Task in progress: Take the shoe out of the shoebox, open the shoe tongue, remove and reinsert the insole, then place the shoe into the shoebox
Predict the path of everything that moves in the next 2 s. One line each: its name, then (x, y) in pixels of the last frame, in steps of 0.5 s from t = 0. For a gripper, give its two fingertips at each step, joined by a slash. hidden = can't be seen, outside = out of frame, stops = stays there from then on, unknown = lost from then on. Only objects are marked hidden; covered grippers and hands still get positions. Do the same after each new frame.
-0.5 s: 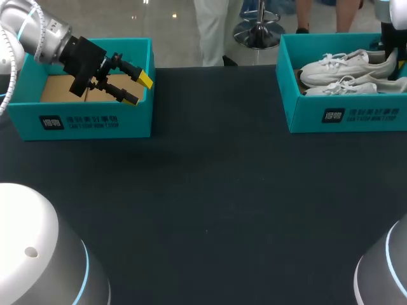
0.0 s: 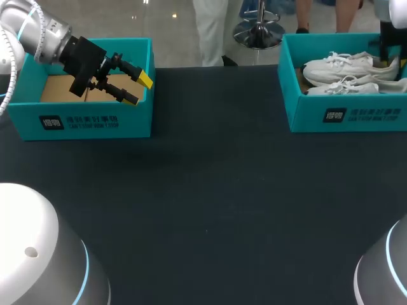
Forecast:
robot's left gripper: (150, 86)/(138, 102) (150, 86)/(138, 102) (150, 86)/(138, 101) (159, 63)/(141, 88) (157, 54)/(143, 85)
robot's right gripper: (389, 67)/(400, 65) (377, 52)/(406, 50) (366, 49)/(397, 47) (363, 59)/(395, 56) (363, 61)/(395, 58)

